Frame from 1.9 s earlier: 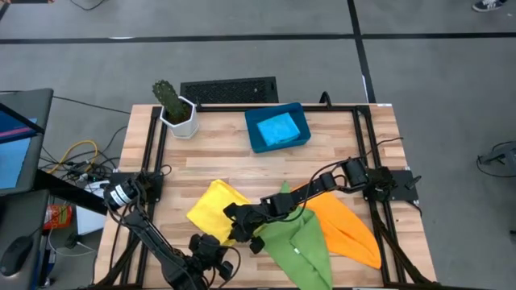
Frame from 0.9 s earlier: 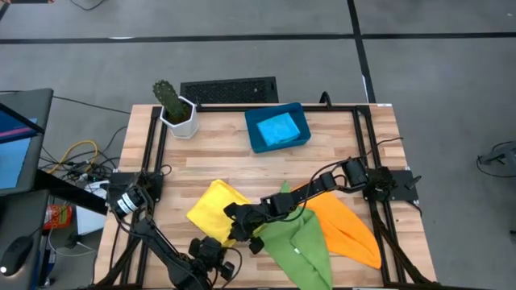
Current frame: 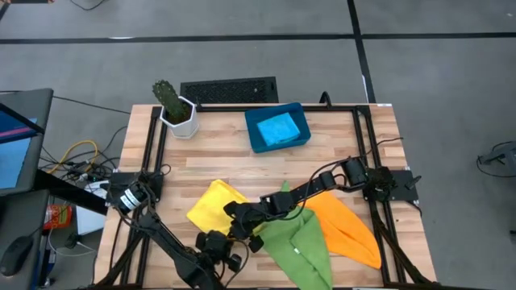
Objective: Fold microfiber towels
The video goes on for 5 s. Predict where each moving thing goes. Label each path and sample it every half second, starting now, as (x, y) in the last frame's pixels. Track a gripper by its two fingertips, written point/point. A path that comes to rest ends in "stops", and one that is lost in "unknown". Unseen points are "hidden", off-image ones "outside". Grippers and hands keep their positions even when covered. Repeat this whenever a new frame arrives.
green microfiber towel: (297, 241) (297, 241) (297, 241) (297, 241) (297, 242) (299, 234) (303, 208) stops
orange microfiber towel: (340, 226) (340, 226) (340, 226) (340, 226) (340, 226) (342, 224) (347, 217) stops
robot's left gripper: (233, 242)/(233, 242) (230, 245)/(230, 245) (227, 244)/(227, 244) (228, 244)/(228, 244) (227, 247)/(227, 247) (220, 253)/(220, 253) stops
robot's right gripper: (229, 238)/(228, 236) (229, 238)/(227, 235) (229, 238)/(227, 235) (229, 235)/(227, 233) (250, 218)/(245, 211) (285, 223)/(283, 217) (286, 200)/(284, 193) (265, 247)/(259, 236) (254, 255)/(247, 245) (252, 244)/(248, 235) (253, 234)/(253, 233)

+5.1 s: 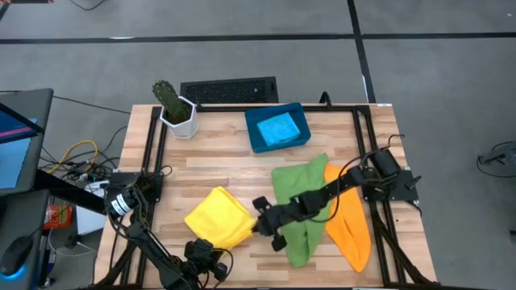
robot's right gripper: (252, 230)/(251, 229) (244, 221)/(243, 219) (246, 219)/(242, 212) (250, 234)/(247, 227) (250, 232)/(247, 225) (249, 224)/(248, 223) (250, 209)/(249, 205) (260, 219)/(259, 216) (254, 225)/(254, 222) (251, 223)/(250, 221) (247, 195)/(247, 194)

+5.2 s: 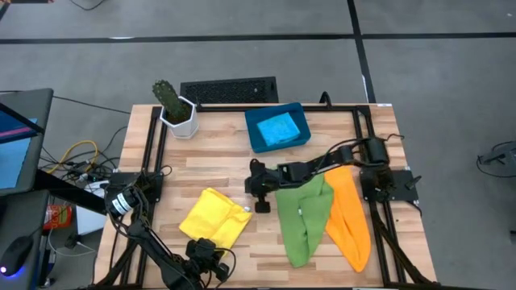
yellow microfiber towel: (214, 222) (214, 222) (214, 222) (214, 223) (213, 224) (213, 226) (212, 226) (213, 226) (221, 228) (228, 231) (230, 231)
robot's left gripper: (222, 253)/(222, 253) (222, 253)/(222, 253) (222, 254)/(222, 254) (222, 254)/(222, 254) (222, 254)/(222, 254) (219, 255)/(219, 255) (203, 248)/(203, 249) (196, 233)/(204, 237) (201, 239)/(204, 241) (238, 237)/(239, 237) (222, 237)/(222, 237)
robot's right gripper: (246, 193)/(246, 193) (253, 225)/(253, 225) (244, 195)/(244, 194) (252, 220)/(252, 220) (245, 198)/(245, 198) (241, 187)/(241, 187) (246, 216)/(246, 214) (250, 224)/(249, 221) (258, 232)/(257, 228) (263, 240)/(262, 237) (243, 252)/(243, 249)

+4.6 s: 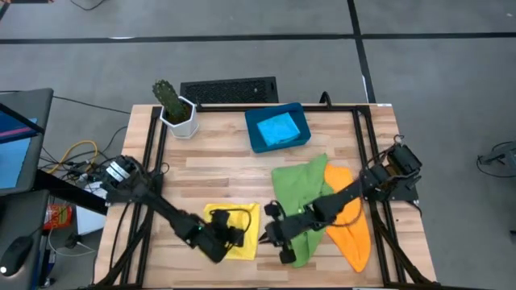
robot's left gripper: (241, 234)/(242, 234) (217, 231)/(217, 231) (211, 230)/(211, 230) (215, 234)/(215, 234) (216, 236)/(216, 236) (216, 235)/(216, 235) (217, 234)/(217, 234) (217, 234)/(217, 234) (215, 230)/(215, 230) (221, 230)/(221, 230) (221, 229)/(221, 229)
robot's right gripper: (260, 244)/(259, 241) (236, 255)/(236, 253) (236, 249)/(236, 244) (237, 254)/(237, 244) (237, 251)/(237, 250) (236, 262)/(236, 260) (236, 269)/(236, 267) (227, 270)/(226, 261) (250, 258)/(249, 251) (241, 234)/(240, 229) (241, 226)/(239, 216)

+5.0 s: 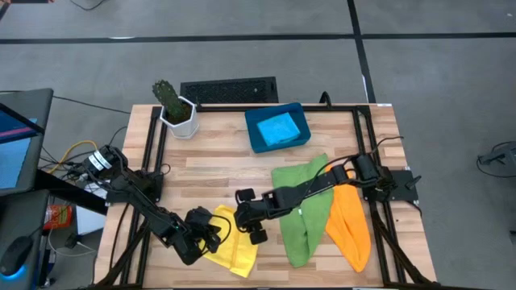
robot's right gripper: (241, 226)/(239, 216) (242, 228)/(239, 219) (244, 229)/(241, 221) (245, 229)/(243, 220) (245, 225)/(245, 225) (247, 225)/(247, 224) (243, 231)/(241, 221) (243, 232)/(241, 224) (243, 227)/(243, 226) (242, 229)/(241, 219) (244, 226)/(244, 224)

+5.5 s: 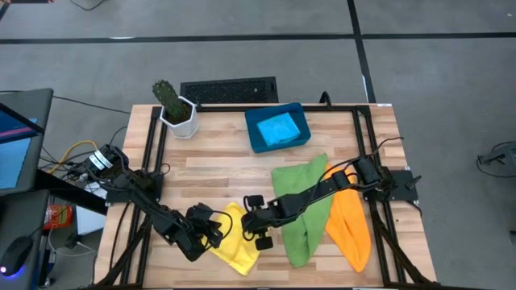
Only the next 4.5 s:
robot's left gripper: (221, 224)/(221, 224) (225, 229)/(225, 229) (224, 229)/(224, 229) (224, 229)/(224, 229) (224, 229)/(224, 229) (225, 229)/(225, 229) (227, 228)/(227, 228) (233, 213)/(233, 213) (240, 215)/(240, 215) (237, 205)/(237, 205)
robot's right gripper: (248, 228)/(248, 225) (250, 229)/(249, 226) (257, 231)/(257, 229) (258, 229)/(258, 227) (260, 229)/(259, 225) (261, 231)/(259, 221) (258, 241)/(259, 238) (256, 235)/(257, 234) stops

